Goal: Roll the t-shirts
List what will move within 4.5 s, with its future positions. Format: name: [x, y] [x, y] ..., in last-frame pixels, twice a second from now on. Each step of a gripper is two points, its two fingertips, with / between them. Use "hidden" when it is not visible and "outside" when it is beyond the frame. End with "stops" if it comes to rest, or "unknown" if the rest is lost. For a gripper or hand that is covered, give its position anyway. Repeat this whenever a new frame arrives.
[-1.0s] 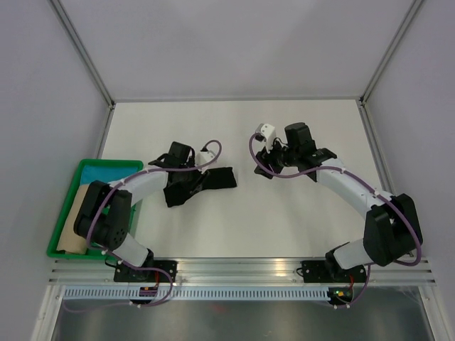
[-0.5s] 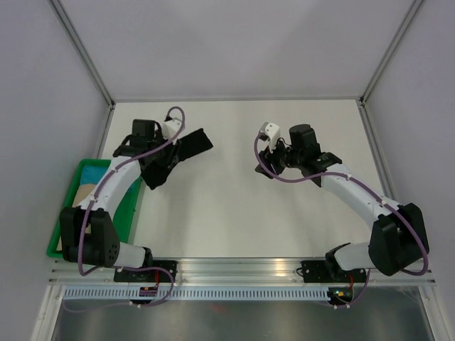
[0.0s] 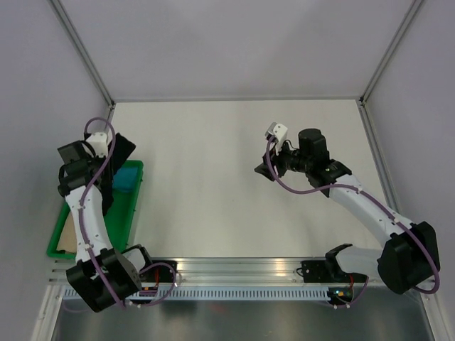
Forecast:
black rolled t-shirt: [109, 173] [109, 193] [109, 213] [112, 216] [112, 216] [112, 217] stops
robot's left gripper: [101, 174]/[112, 174] [106, 218]/[116, 217] [100, 218]/[110, 217] [108, 220]/[123, 220] [108, 210]/[113, 210] [101, 234]/[101, 234] [91, 226]/[93, 226] [98, 229]/[98, 229] [106, 181]/[128, 185] [163, 168]/[181, 184]
robot's right gripper: [255, 169]/[262, 158] [253, 169]/[260, 157] [254, 170]/[260, 158] [254, 171]/[260, 159] [254, 171]/[261, 159] [254, 174]/[261, 162] [254, 174]/[261, 162] [254, 174]/[261, 162] [269, 160]/[283, 153] [308, 154]/[328, 157]

